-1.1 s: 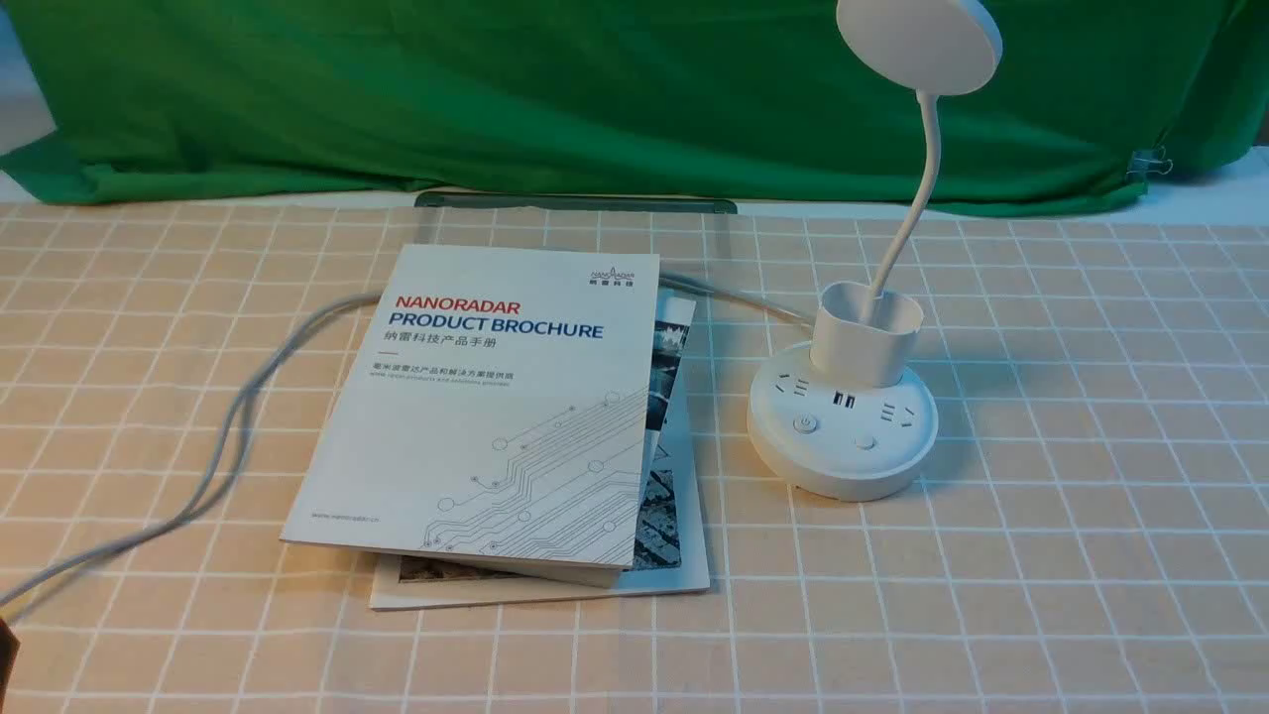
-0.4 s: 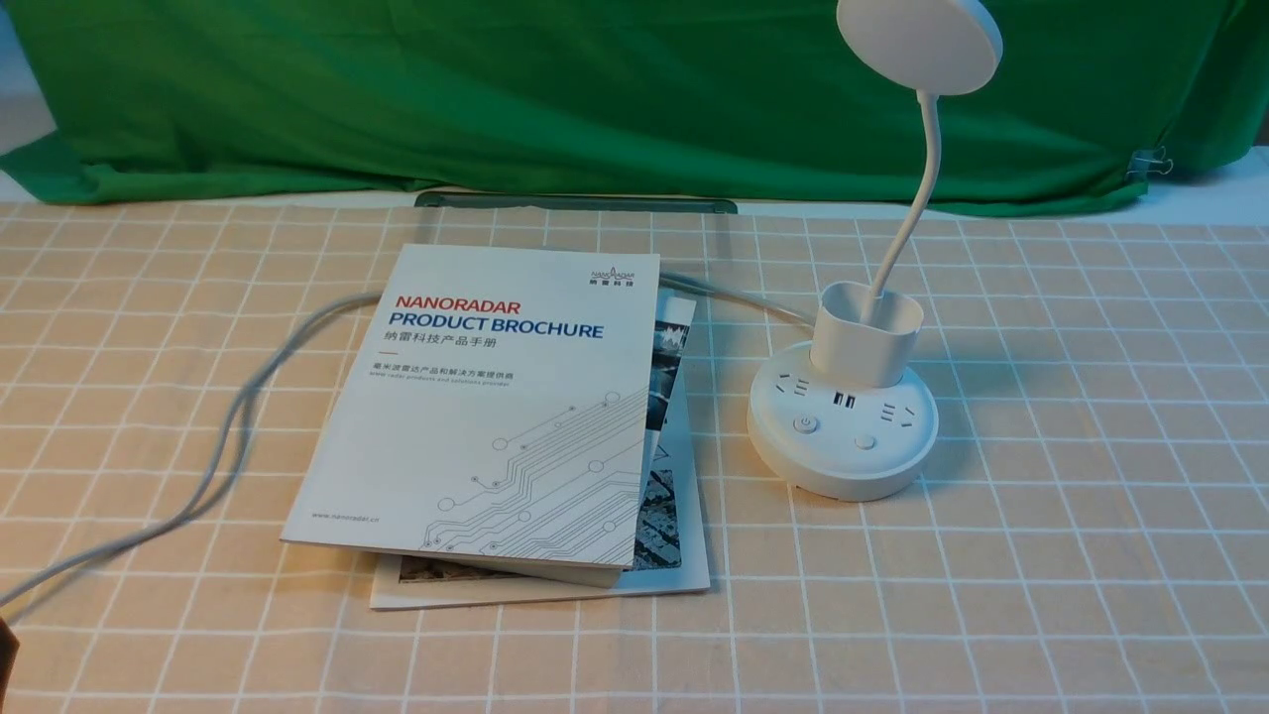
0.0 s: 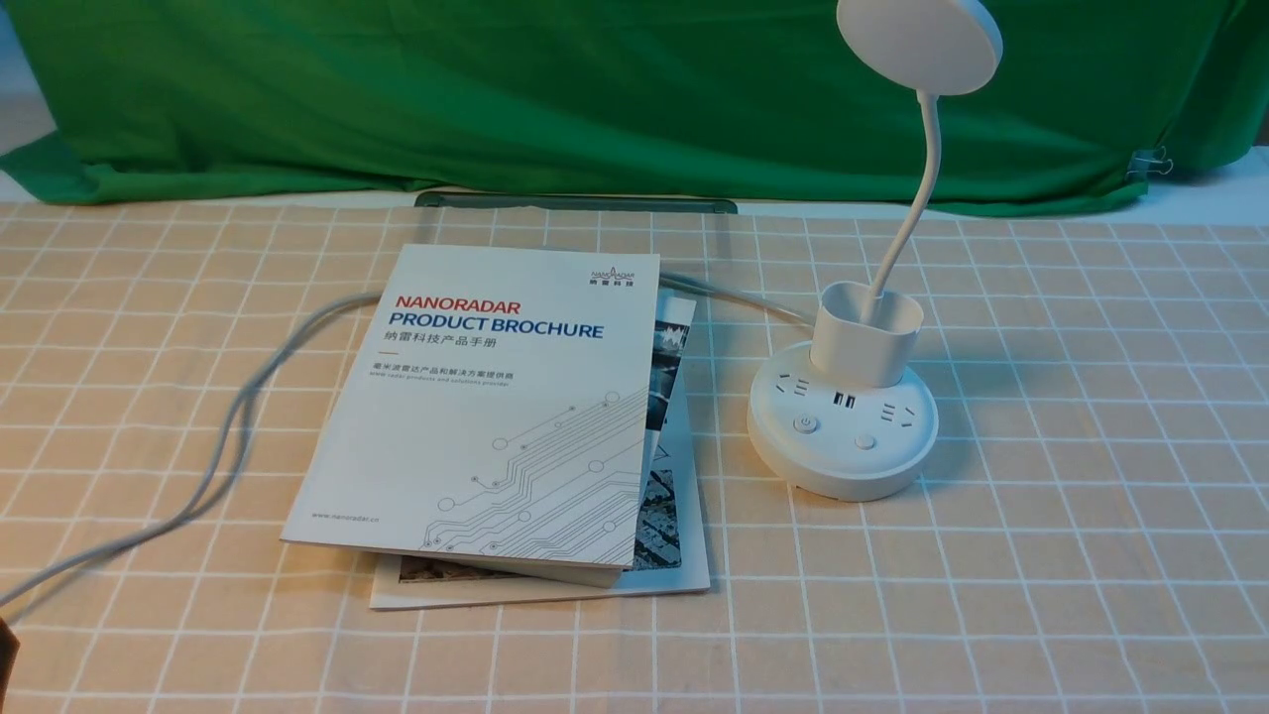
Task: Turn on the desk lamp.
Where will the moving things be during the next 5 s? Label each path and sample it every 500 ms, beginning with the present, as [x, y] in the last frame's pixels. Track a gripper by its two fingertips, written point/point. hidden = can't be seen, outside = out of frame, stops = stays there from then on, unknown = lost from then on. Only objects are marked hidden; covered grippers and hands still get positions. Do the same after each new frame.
robot's right gripper: outside outside outside outside [1232, 281]/[1237, 279] [959, 402]/[963, 399] [883, 428]/[886, 425] [871, 435]/[874, 432] [867, 446]/[871, 443] [865, 458]/[868, 456] [875, 456]/[878, 454]

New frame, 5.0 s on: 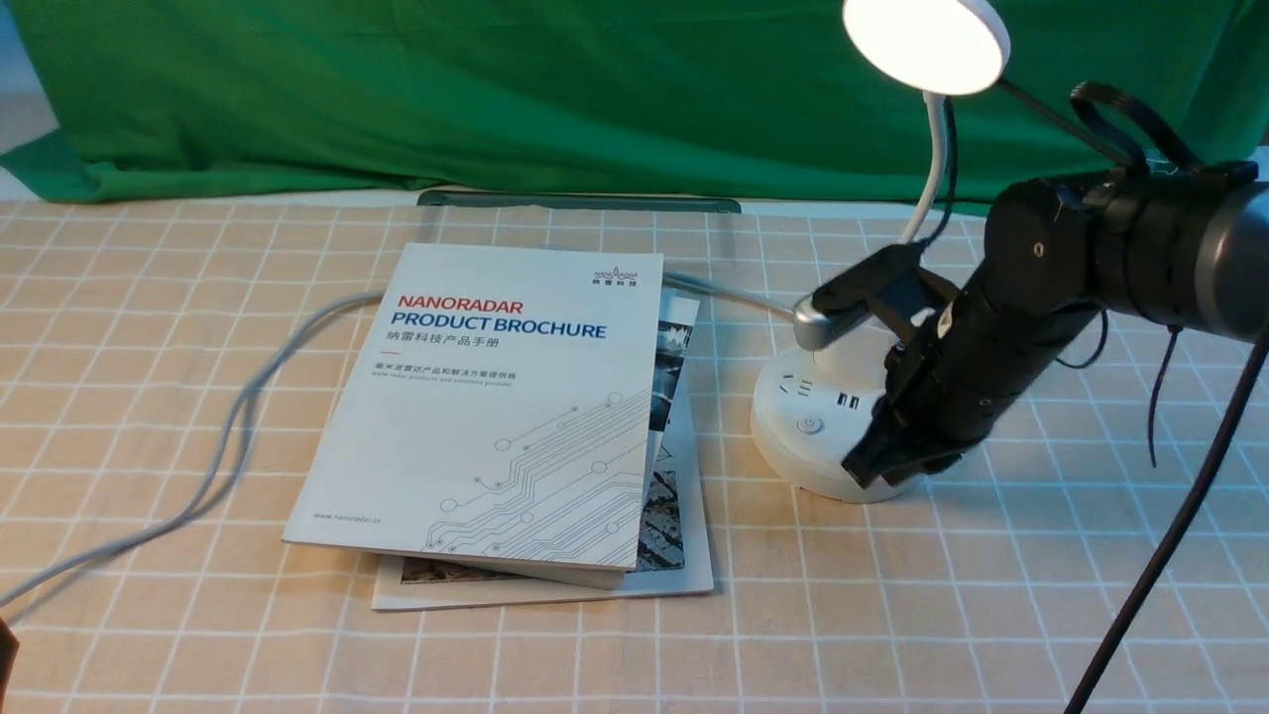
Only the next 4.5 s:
robot's right gripper: [885, 468]/[888, 466] [1086, 312]/[1093, 309] outside outside outside outside stops

